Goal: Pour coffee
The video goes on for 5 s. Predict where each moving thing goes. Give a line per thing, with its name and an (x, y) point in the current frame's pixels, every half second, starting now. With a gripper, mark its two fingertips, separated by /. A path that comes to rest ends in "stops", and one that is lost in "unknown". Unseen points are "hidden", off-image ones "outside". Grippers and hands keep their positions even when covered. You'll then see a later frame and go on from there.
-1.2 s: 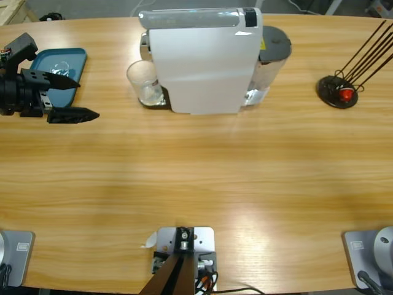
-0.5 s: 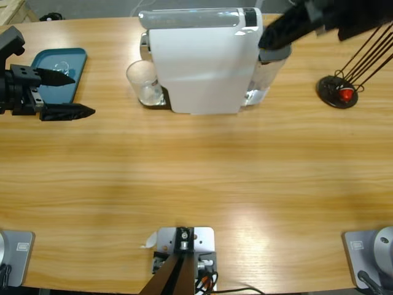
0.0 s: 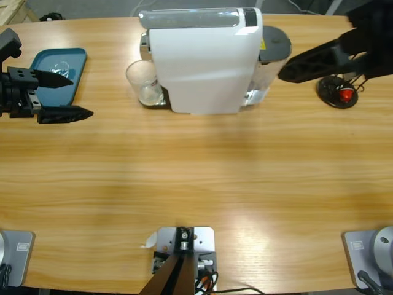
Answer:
robot's left gripper: (57, 78)/(75, 111) (62, 78)/(79, 110) (64, 74)/(82, 105) (64, 72)/(82, 103) (64, 70)/(82, 101) (63, 68)/(82, 98) (63, 66)/(82, 97) (74, 64)/(94, 94) (90, 62)/(109, 91) (106, 62)/(122, 93) (120, 58)/(134, 88)
robot's right gripper: (303, 68)/(350, 45) (329, 67)/(375, 44) (327, 71)/(372, 47) (324, 78)/(368, 54) (322, 79)/(367, 55) (320, 78)/(364, 55) (318, 81)/(363, 57) (315, 87)/(359, 64) (305, 92)/(349, 69) (298, 97)/(341, 74) (289, 102)/(331, 79)

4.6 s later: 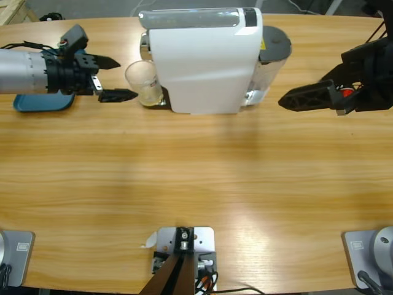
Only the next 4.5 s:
clear glass cup: (144, 83) (144, 83) (144, 83) (144, 83) (144, 83) (142, 84) (140, 86) (78, 59) (44, 64) (42, 66)
robot's left gripper: (110, 61)/(126, 92) (121, 58)/(136, 87) (129, 57)/(143, 86) (137, 60)/(147, 80) (141, 67)/(143, 72) (141, 70)/(142, 74) (136, 72)/(137, 74) (63, 41)/(66, 43) (18, 47)/(21, 47) (16, 50)/(43, 55)
robot's right gripper: (296, 97)/(339, 74) (288, 102)/(330, 79) (282, 101)/(323, 79) (276, 103)/(317, 81) (275, 103)/(315, 81) (272, 101)/(313, 80) (271, 101)/(312, 80) (268, 102)/(308, 81) (265, 102)/(305, 81) (267, 105)/(307, 84)

